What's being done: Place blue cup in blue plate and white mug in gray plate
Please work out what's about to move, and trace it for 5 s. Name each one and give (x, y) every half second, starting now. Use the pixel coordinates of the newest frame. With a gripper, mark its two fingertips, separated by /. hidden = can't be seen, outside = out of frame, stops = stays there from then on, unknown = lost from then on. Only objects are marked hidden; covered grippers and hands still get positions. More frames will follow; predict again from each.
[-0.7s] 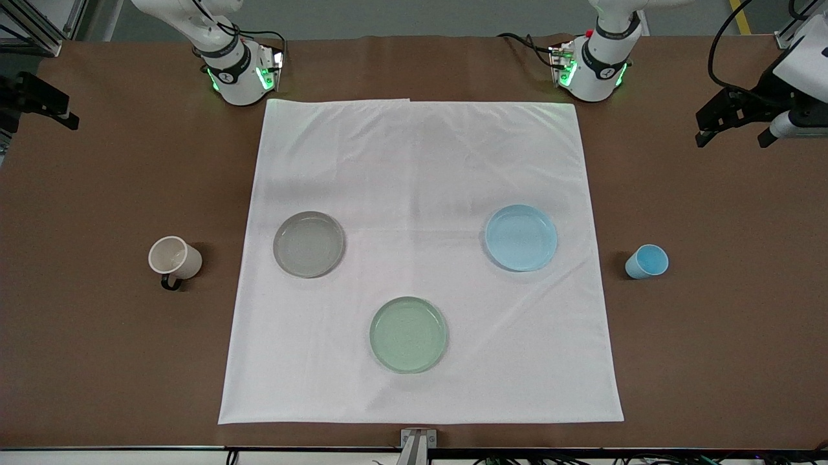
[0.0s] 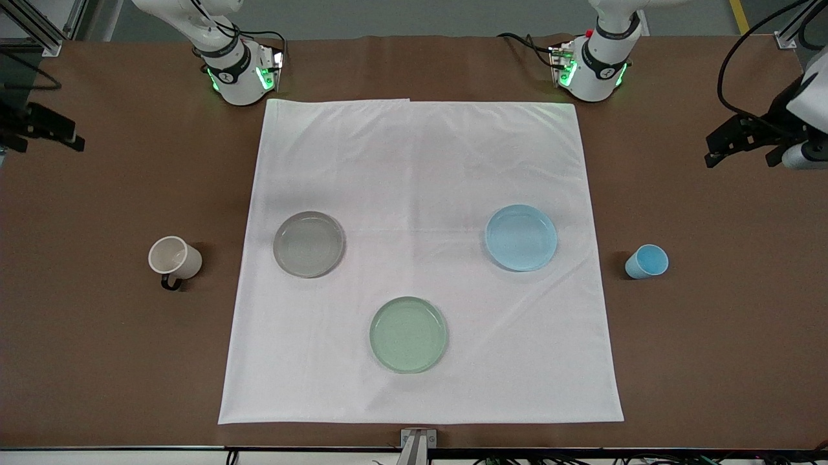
white mug with black handle: (175, 260) (175, 260) (175, 260) (175, 260) (176, 260) (220, 255) (264, 251) (289, 246) (298, 240) (307, 235) (307, 235)
blue cup: (647, 262) (647, 262) (647, 262) (647, 262) (647, 262) (604, 249) (561, 235) (539, 229) (534, 231) stops
robot's left gripper: (709, 162)/(765, 162) (693, 227)/(737, 224) (658, 259)/(693, 256) (653, 265)/(679, 262) (656, 259)/(670, 257) (653, 258)/(654, 258) (585, 236)/(587, 236) (541, 228)/(542, 228) (532, 236)/(552, 231) (585, 259)/(625, 250) (688, 241)/(736, 238)
robot's right gripper: (28, 146)/(81, 145) (80, 252)/(123, 254) (130, 272)/(164, 278) (145, 275)/(175, 282) (161, 276)/(177, 279) (180, 280)/(187, 282) (255, 272)/(262, 274) (289, 258)/(295, 260) (290, 252)/(302, 256) (227, 271)/(263, 279) (101, 257)/(143, 262)

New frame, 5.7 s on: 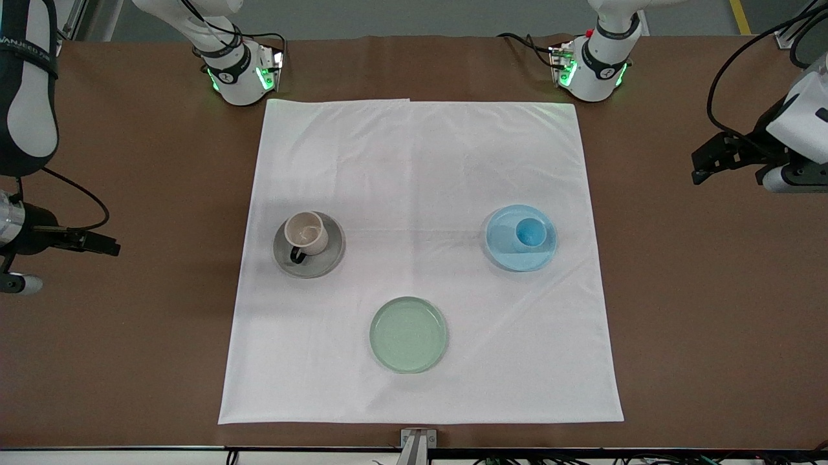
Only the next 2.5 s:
robot's left gripper: (697, 180)/(755, 180) (695, 154)/(751, 155) (681, 153)/(736, 154) (688, 154)/(744, 154) (696, 151)/(752, 151) (698, 151)/(753, 150)
robot's right gripper: (70, 244)/(115, 250) (78, 221)/(125, 225) (60, 179)/(109, 183) (44, 153)/(96, 157) (13, 139)/(69, 144) (14, 137)/(70, 142)

